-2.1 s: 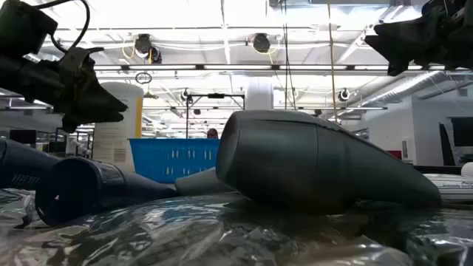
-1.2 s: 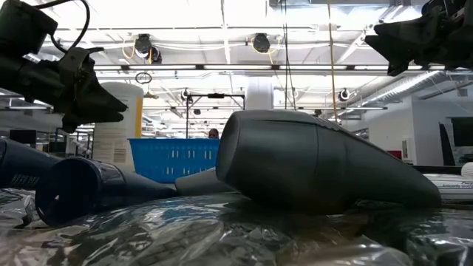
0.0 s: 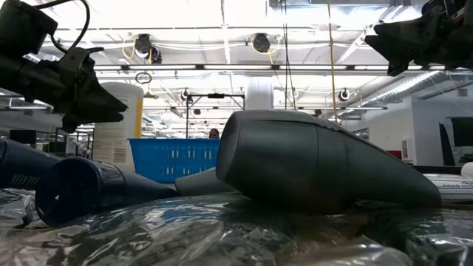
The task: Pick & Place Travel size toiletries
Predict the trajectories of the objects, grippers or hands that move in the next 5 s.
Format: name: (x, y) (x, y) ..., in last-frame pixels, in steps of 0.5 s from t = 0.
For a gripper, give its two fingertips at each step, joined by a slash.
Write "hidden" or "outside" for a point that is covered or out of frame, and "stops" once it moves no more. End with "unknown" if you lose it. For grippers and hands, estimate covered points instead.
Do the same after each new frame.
robot's left gripper: (126, 118)/(128, 110) (126, 118)/(128, 110) (126, 118)/(128, 110) (129, 109)/(132, 100) (131, 101)/(134, 91) (131, 101)/(134, 91) (131, 102)/(134, 91) (131, 102)/(134, 91) (131, 103)/(134, 92) stops
robot's right gripper: (373, 45)/(365, 53) (374, 36)/(366, 45) (437, 63)/(412, 80) outside/(460, 132) outside outside outside outside outside outside outside

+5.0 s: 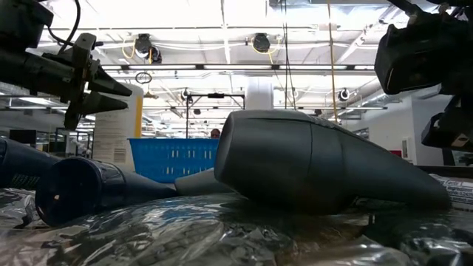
white toothpaste tube: (454, 181) (459, 134) (392, 104) (340, 112) (310, 116) hidden hidden hidden hidden hidden hidden
robot's left gripper: (130, 106)/(134, 95) (130, 106)/(134, 95) (130, 106)/(134, 95) (131, 106)/(134, 95) (137, 108)/(140, 96) (156, 72)/(156, 58) (206, 27)/(204, 10) (211, 36)/(207, 15) (103, 76)/(102, 41) (5, 137)/(14, 103) outside/(0, 127)
robot's right gripper: outside (439, 131)/(434, 135) (325, 91)/(324, 94) (277, 95)/(277, 97) (265, 109)/(266, 109) (260, 123)/(261, 123) (259, 123)/(262, 124) (255, 116)/(255, 119) (261, 107)/(256, 110) stops

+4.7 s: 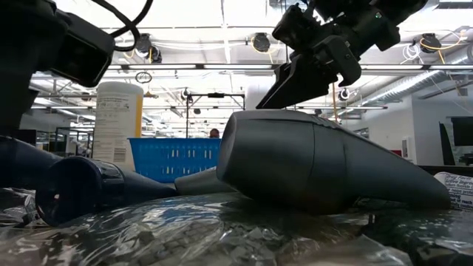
dark blue tube: (26, 166) (27, 163) (29, 162) (30, 162) (30, 162) (33, 161) (41, 160) (62, 150) (109, 96) (152, 80) (185, 105)
dark blue tube: (100, 191) (100, 191) (100, 191) (100, 191) (100, 191) (105, 188) (119, 181) (130, 177) (134, 176) stops
robot's left gripper: outside outside outside/(23, 116) outside/(24, 117) outside/(29, 109) outside/(8, 165) outside outside (93, 103)/(105, 82) (148, 117)/(157, 107) (178, 129)/(185, 122)
robot's right gripper: (262, 108)/(257, 109) (262, 108)/(257, 109) (263, 109)/(258, 110) (263, 109)/(258, 110) (263, 109)/(258, 110) (265, 113)/(260, 113) (264, 114)/(260, 113) (264, 113)/(260, 113) (260, 108)/(256, 109) (259, 103)/(256, 105) (271, 86)/(263, 92)

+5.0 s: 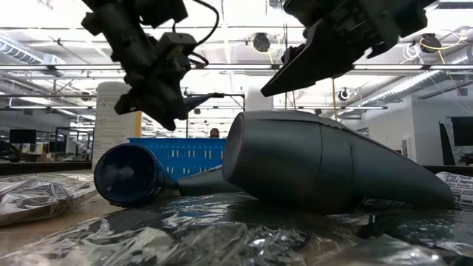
robot's left gripper: (178, 129)/(185, 122) (184, 133)/(190, 130) (191, 128)/(201, 123) (194, 127)/(203, 120) (184, 109)/(186, 94) (176, 69)/(166, 58) (199, 53)/(181, 46) (192, 71)/(164, 68) (171, 85)/(136, 85) (171, 116)/(133, 117) (183, 117)/(92, 125)
robot's right gripper: (271, 86)/(263, 92) (280, 79)/(269, 87) (280, 79)/(269, 87) (280, 79)/(269, 87) (278, 79)/(268, 86) (275, 75)/(265, 82) (280, 82)/(269, 88) (283, 91)/(272, 97) (279, 93)/(269, 98) stops

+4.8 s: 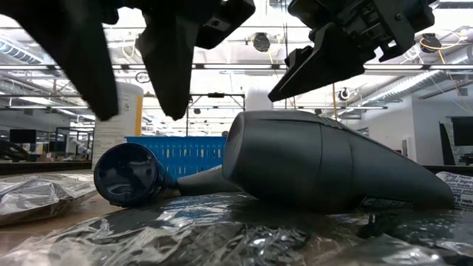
dark blue tube: (134, 176) (143, 178) (152, 180) (160, 181) (161, 184) (162, 172) (167, 107) (172, 42) (182, 45) (193, 90) (196, 116)
grey bottle: (329, 164) (335, 163) (342, 162) (347, 161) stops
robot's left gripper: (183, 117)/(118, 119) (186, 118)/(90, 131) (182, 170)/(104, 193) (205, 195)/(125, 220) (184, 211)/(143, 223) (195, 185)/(157, 197) (221, 59)/(198, 60) (212, 1)/outside (219, 56)/(218, 54) (224, 94)/(224, 93) (217, 120)/(218, 120)

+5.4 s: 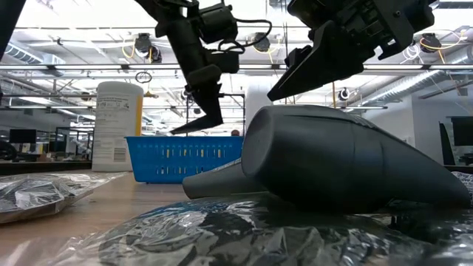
robot's left gripper: (220, 124)/(221, 124) (219, 124)/(223, 123) (222, 115)/(224, 112) (231, 70)/(236, 63) (245, 40)/(251, 27) (251, 23)/(259, 7) (253, 17)/(261, 0) stops
robot's right gripper: (278, 92)/(269, 97) (278, 91)/(269, 97) (310, 99)/(300, 105) (428, 106)/(411, 115) outside outside outside outside outside outside outside

